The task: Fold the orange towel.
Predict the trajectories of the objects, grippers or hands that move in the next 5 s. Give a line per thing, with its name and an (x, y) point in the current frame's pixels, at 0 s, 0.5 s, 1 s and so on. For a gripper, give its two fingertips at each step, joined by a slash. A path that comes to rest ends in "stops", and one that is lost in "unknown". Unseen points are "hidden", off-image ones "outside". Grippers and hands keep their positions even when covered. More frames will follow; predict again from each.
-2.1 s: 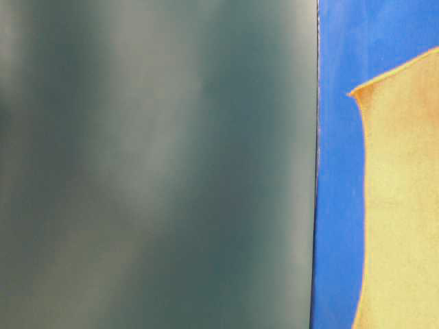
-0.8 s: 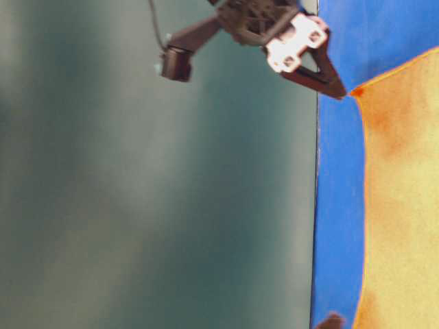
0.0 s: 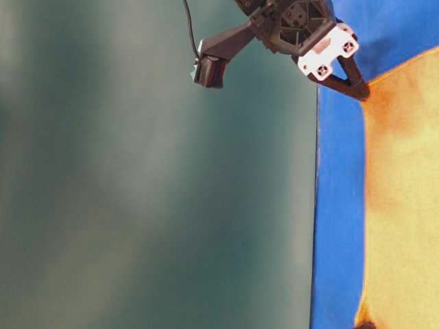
orange towel: (402, 199) (396, 197) (409, 185) (421, 172) (427, 156) (433, 140) (434, 137) (434, 137) (437, 161) (436, 171) (406, 175)
right gripper: (365, 99)/(368, 94) (344, 100)/(346, 95) (371, 76)/(375, 71) (397, 55)/(401, 50) (416, 48)/(418, 40) (435, 40)/(436, 29) (405, 54)/(423, 33) (432, 60)/(432, 44) (438, 67)/(438, 54) (438, 69)/(438, 62) (372, 71)/(375, 66)
left gripper: (368, 321)/(373, 325) (340, 319)/(346, 322) outside outside outside outside outside outside outside outside outside

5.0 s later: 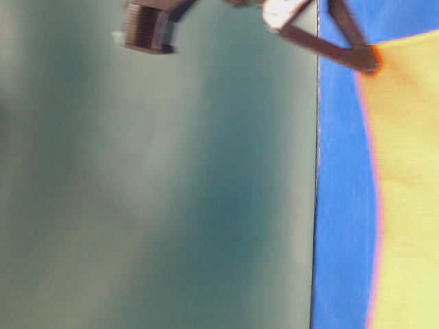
orange towel: (406, 175) (380, 185) (355, 194) (338, 197) (355, 172) (367, 151) (378, 130) (388, 113) (388, 115) (381, 122) (394, 139)
right gripper: (372, 71)/(375, 66) (325, 89)/(328, 84) (278, 107)/(281, 102) (238, 131)/(240, 127) (228, 171)/(232, 167) (249, 165)/(253, 160) (271, 158)/(274, 153) (289, 153)/(292, 148) (294, 155)/(298, 150) (291, 160)/(296, 155) (270, 117)/(274, 112)
left gripper: outside outside outside (279, 234)/(289, 241) (302, 152)/(312, 160) (345, 142)/(356, 150) (389, 132)/(399, 140) (427, 126)/(435, 133) (438, 139)/(438, 147) (438, 142)/(438, 161) (300, 242)/(322, 268)

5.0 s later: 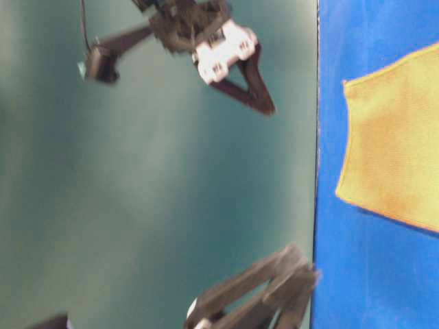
orange towel: (395, 140) (395, 140) (395, 140) (395, 140) (395, 140) (395, 140) (395, 140) (390, 140) (381, 141) (384, 141) (406, 138)
right gripper: (269, 114)/(273, 110) (233, 36)/(244, 29) (240, 32)/(251, 23) (281, 54)/(290, 45) (331, 84)/(337, 76) (359, 101)/(363, 95) (355, 99)/(358, 94) (346, 98)/(349, 93) (327, 98)/(331, 94) (335, 90)/(340, 85) (386, 67)/(391, 62)
left gripper: (293, 247)/(316, 273) (244, 309)/(255, 322) (240, 313)/(251, 324) (276, 270)/(285, 279) (323, 214)/(330, 220) (351, 182)/(356, 186) (349, 187)/(354, 191) (339, 190)/(344, 193) (317, 191)/(322, 195) (325, 198)/(331, 203) (383, 215)/(390, 222)

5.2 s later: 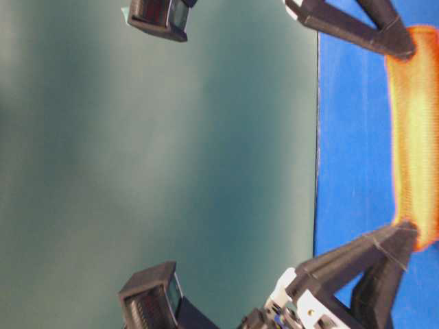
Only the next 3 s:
right gripper: (407, 58)/(412, 52) (438, 58)/(438, 52) (438, 58)/(438, 42) (304, 27)/(310, 15) outside outside outside
left gripper: (407, 223)/(415, 230) (438, 240)/(438, 248) (435, 233)/(438, 251) (302, 295)/(312, 305) outside outside outside

